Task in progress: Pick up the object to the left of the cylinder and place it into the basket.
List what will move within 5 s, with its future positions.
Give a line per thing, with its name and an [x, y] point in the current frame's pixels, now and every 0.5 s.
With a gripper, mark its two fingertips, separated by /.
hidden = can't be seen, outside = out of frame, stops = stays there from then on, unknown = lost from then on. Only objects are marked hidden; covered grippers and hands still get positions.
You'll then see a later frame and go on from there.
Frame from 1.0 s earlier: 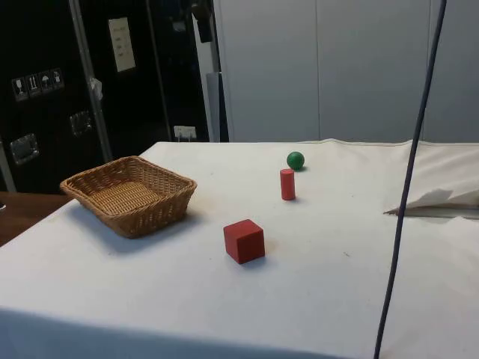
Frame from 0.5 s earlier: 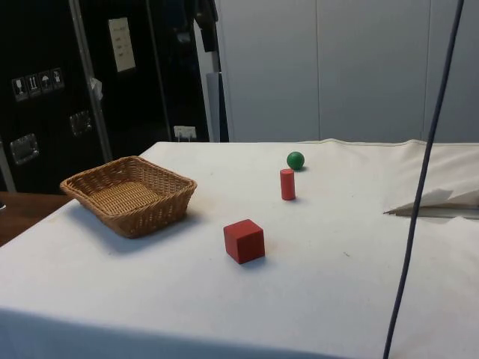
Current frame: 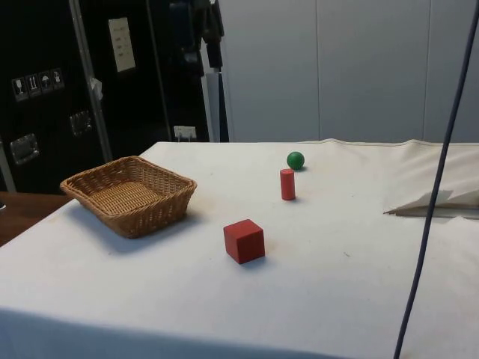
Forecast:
black robot gripper: [195, 74]/[216, 66] [203, 106]/[221, 93] [212, 135]/[227, 118] [219, 157]/[230, 138] [227, 180]/[233, 159] [234, 202]/[235, 179] [241, 221]/[239, 195] [246, 235]/[241, 207] [246, 243]/[242, 217] [246, 245]/[243, 223] [244, 242]/[241, 226]

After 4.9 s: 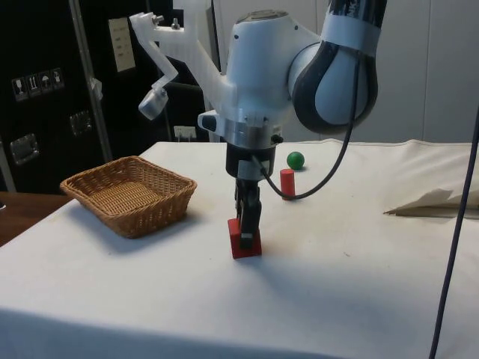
red cube: [245, 237] [233, 220] [220, 203] [208, 186] [190, 166] [171, 156] [154, 152] [143, 161] [139, 176] [134, 191] [133, 194]
black robot gripper: [246, 246]/[243, 229] [233, 228]/[232, 212] [220, 210]/[221, 196] [207, 192]/[210, 179] [189, 171]/[193, 160] [169, 161]/[174, 151] [150, 156]/[158, 147] [139, 164]/[148, 154] [132, 177]/[144, 162] [125, 189]/[139, 170] [128, 183]/[142, 165]

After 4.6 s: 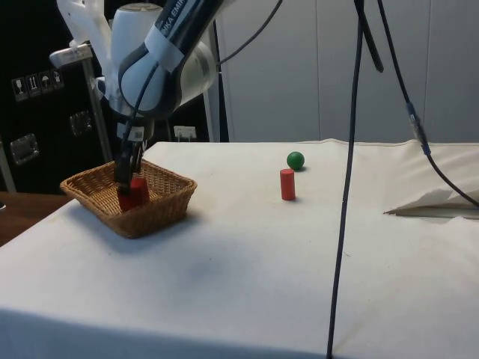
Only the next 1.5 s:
black robot gripper: [123, 191]/[138, 172] [129, 181]/[143, 163] [135, 171]/[148, 154] [141, 161]/[153, 145]

